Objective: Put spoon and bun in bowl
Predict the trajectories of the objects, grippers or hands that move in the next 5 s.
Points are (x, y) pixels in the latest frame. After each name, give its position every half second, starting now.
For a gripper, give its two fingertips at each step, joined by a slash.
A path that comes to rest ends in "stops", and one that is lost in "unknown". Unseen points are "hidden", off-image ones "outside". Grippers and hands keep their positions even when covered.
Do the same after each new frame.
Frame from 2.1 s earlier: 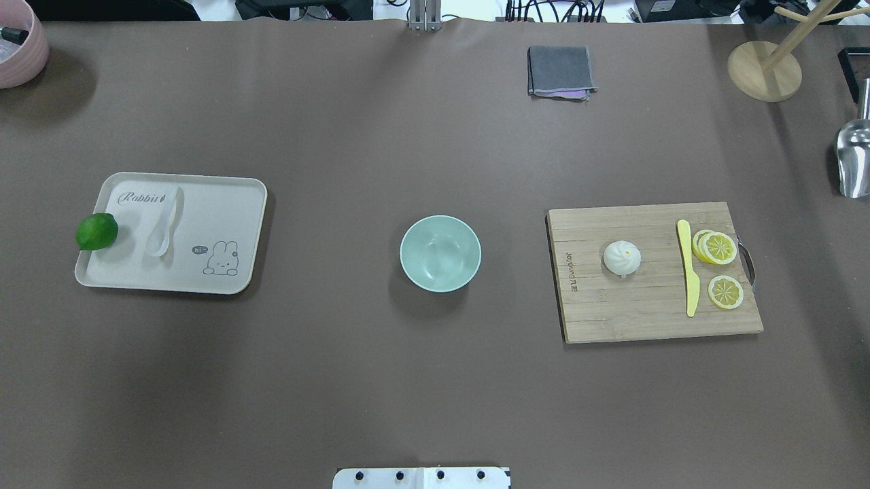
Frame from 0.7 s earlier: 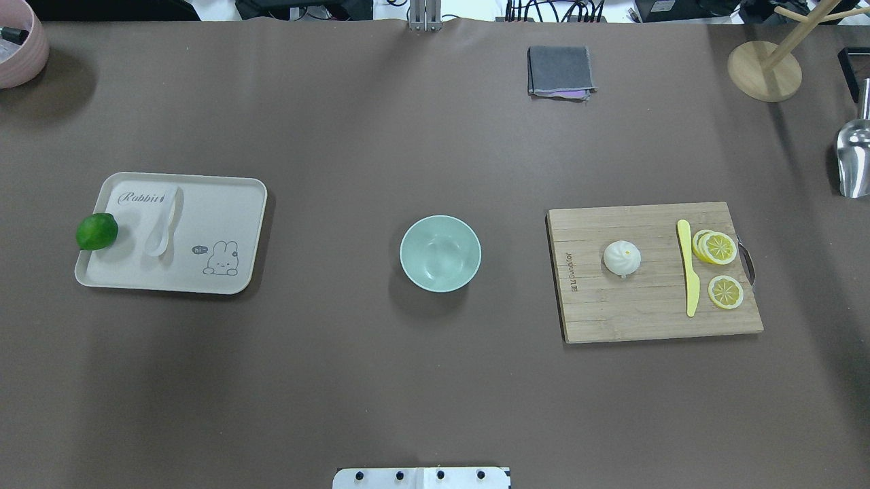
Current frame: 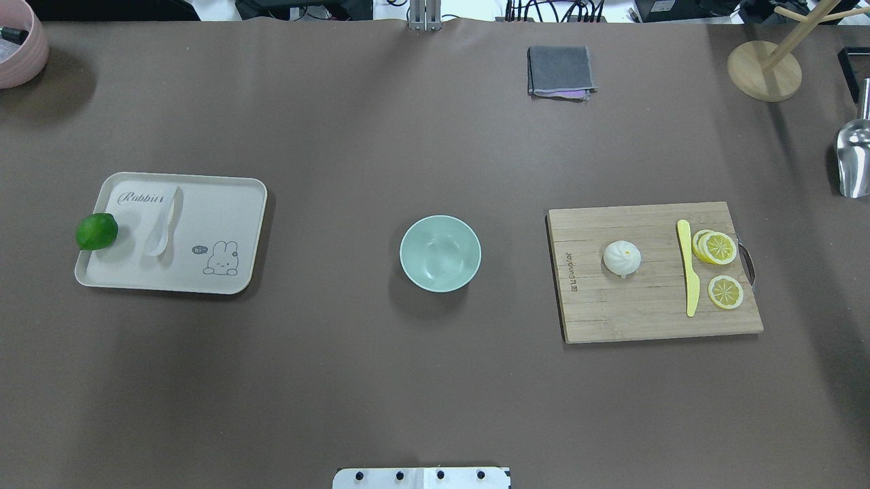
white soup spoon: (163, 224) (163, 224) (163, 224) (163, 224) (163, 224) (161, 224) (160, 223) (158, 222) (176, 215) (265, 221) (361, 232)
robot's left gripper: outside outside/(30, 180) (48, 171)/(100, 177) (104, 188)/(154, 194) (133, 199)/(179, 207) (138, 206)/(178, 213) (146, 210)/(172, 215) (161, 211)/(164, 212) (185, 202)/(188, 203) (282, 197)/(285, 197) (369, 217)/(373, 217)
robot's right gripper: outside outside (833, 222)/(867, 206) (765, 244)/(803, 231) (700, 255)/(742, 243) (680, 262)/(724, 249) (676, 266)/(719, 252) (675, 267)/(718, 253) (673, 268)/(716, 254) (636, 272)/(681, 258) (610, 269)/(651, 256)

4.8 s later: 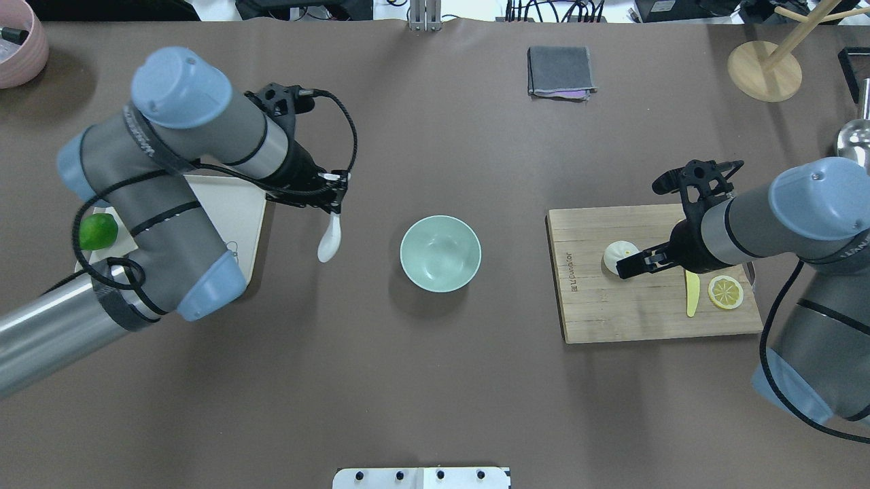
white soup spoon: (332, 227) (405, 240) (451, 248) (454, 243) (444, 240) stops
white steamed bun: (621, 258) (621, 258) (621, 258) (620, 258) (613, 258) (578, 250) (514, 259) (451, 267) stops
robot's left gripper: (342, 210)/(346, 210) (406, 227)/(409, 227) (446, 236)/(449, 236) (450, 231)/(454, 230) (427, 231)/(466, 225) (301, 214)/(349, 214) (175, 195)/(217, 202) (139, 185)/(181, 192) (96, 170)/(140, 177) outside/(10, 161) outside
robot's right gripper: (616, 271)/(659, 258) (607, 264)/(645, 252) (603, 261)/(637, 250) (605, 263)/(632, 255) (606, 257)/(612, 255) (531, 240)/(537, 239) (455, 251)/(461, 250) (430, 256)/(459, 254) (480, 246)/(533, 242) (641, 223)/(691, 214) (779, 209)/(824, 194)

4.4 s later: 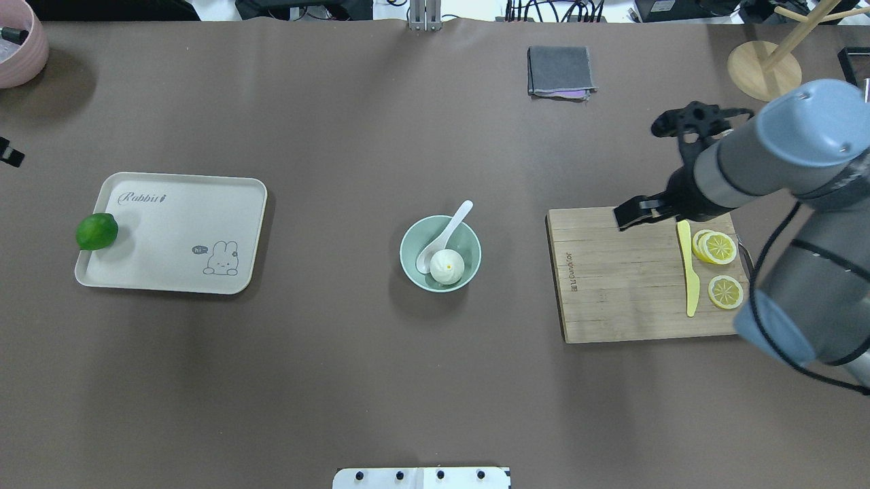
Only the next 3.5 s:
robot's left gripper: outside/(36, 165) outside outside outside outside outside outside outside
robot's right gripper: (604, 228)/(655, 221) (753, 211)/(800, 197) (855, 202)/outside outside outside outside outside outside

